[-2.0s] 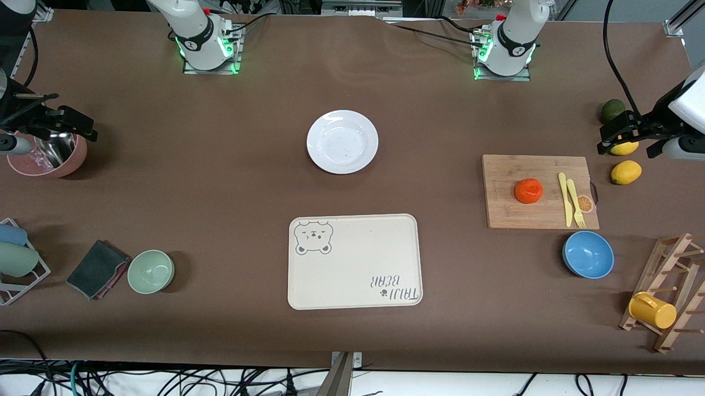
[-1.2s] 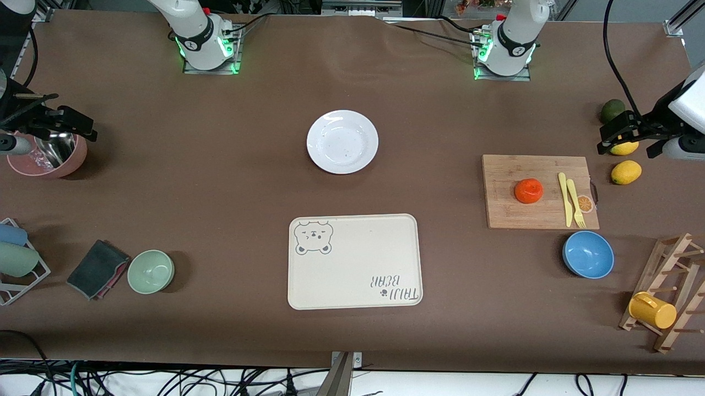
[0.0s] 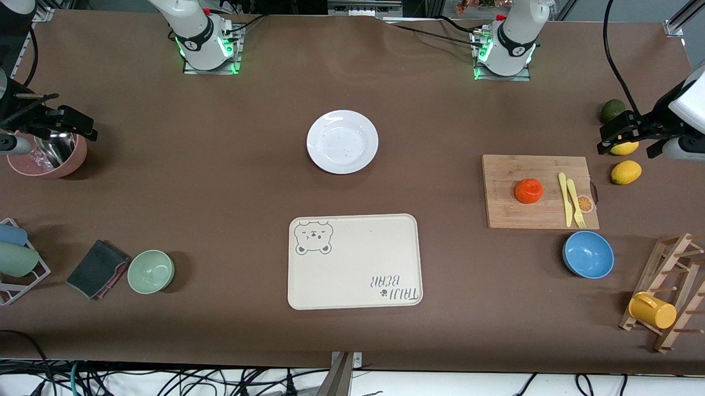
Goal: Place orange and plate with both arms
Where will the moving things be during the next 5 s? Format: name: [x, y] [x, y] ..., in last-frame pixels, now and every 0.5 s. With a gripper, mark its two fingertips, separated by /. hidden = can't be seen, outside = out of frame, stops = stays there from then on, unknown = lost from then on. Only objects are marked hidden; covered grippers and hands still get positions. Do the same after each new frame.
orange: [529, 190] [529, 190] [529, 190] [529, 190] [529, 190] [529, 190] [529, 190] [529, 190] [529, 190] [525, 190] [476, 175]
robot's left gripper: [601, 149]/[646, 153] [601, 149]/[646, 153] [591, 143]/[634, 147] [558, 163]/[596, 167] [545, 183]/[579, 187] [527, 184]/[557, 187] [521, 185]/[550, 188] [517, 186]/[546, 189] [517, 188]/[542, 190] [517, 189]/[538, 190] [467, 175]/[487, 173]

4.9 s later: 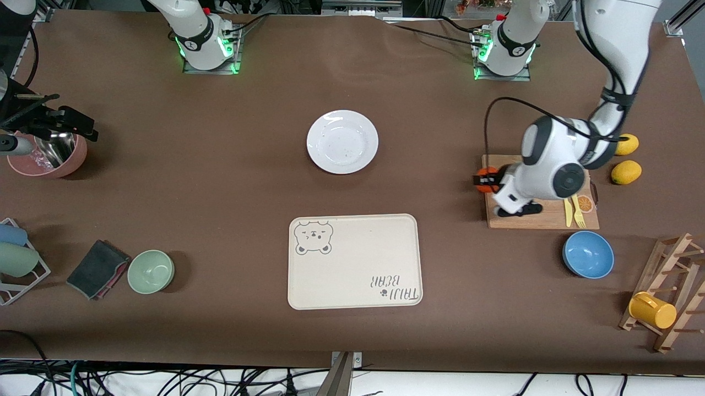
orange: [489, 180] [406, 146] [354, 122] [343, 129] [341, 132] stops
robot's left gripper: [478, 179]/[499, 177] [396, 144]/[416, 136] [339, 121]/[356, 111] [332, 131]/[348, 120] [329, 136]/[348, 123] [331, 144]/[353, 126] [413, 170]/[444, 159] [501, 204]/[534, 198] [563, 213]/[599, 208] [592, 203]/[630, 195] [613, 202]/[648, 192]
robot's right gripper: [52, 137]/[94, 137] [52, 137]/[94, 138] [52, 137]/[94, 138] [52, 137]/[94, 138] [56, 137]/[99, 138] [91, 138]/[131, 136] [129, 138]/[162, 134] [206, 154]/[229, 151] [258, 153]/[277, 147] [276, 157]/[288, 147] [295, 164]/[306, 153]

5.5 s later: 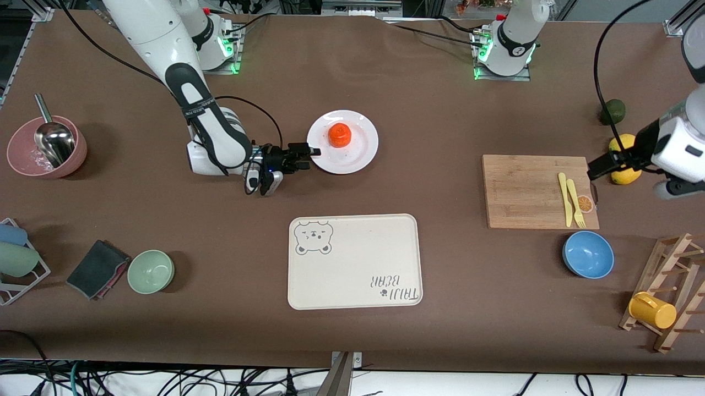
orange: [339, 135] [339, 135] [342, 143] [345, 154] [348, 164] [340, 198] [333, 231] [338, 250] [349, 250] [359, 251] [348, 254]
white plate: [343, 142] [343, 142] [345, 150] [348, 159] [350, 169] [342, 204] [333, 238] [338, 257] [349, 257] [359, 257] [348, 260]
robot's left gripper: [592, 176]/[632, 167] [591, 145]/[635, 138] [602, 140]/[648, 138] [605, 141]/[652, 140] [611, 142]/[658, 140] stops
robot's right gripper: [309, 164]/[319, 152] [318, 161]/[324, 152] [321, 157]/[323, 155] [322, 157]/[323, 156] [326, 181]/[326, 180] [321, 214]/[322, 214] [304, 245]/[305, 244] [309, 269]/[310, 269] [314, 270]/[315, 270] [332, 260]/[333, 259] [318, 264]/[331, 258]

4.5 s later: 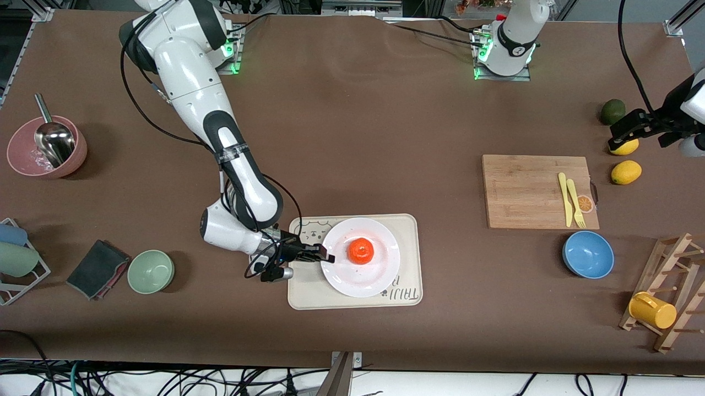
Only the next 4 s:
orange: [360, 251] [347, 254] stops
white plate: [360, 257] [347, 260] stops
robot's right gripper: [332, 260]/[333, 259] [316, 264]/[331, 258] [290, 271]/[316, 256] [231, 248]/[263, 234] [131, 213]/[173, 205] [43, 161]/[89, 157] [66, 138]/[108, 136] [62, 142]/[104, 140] [61, 142]/[104, 140]

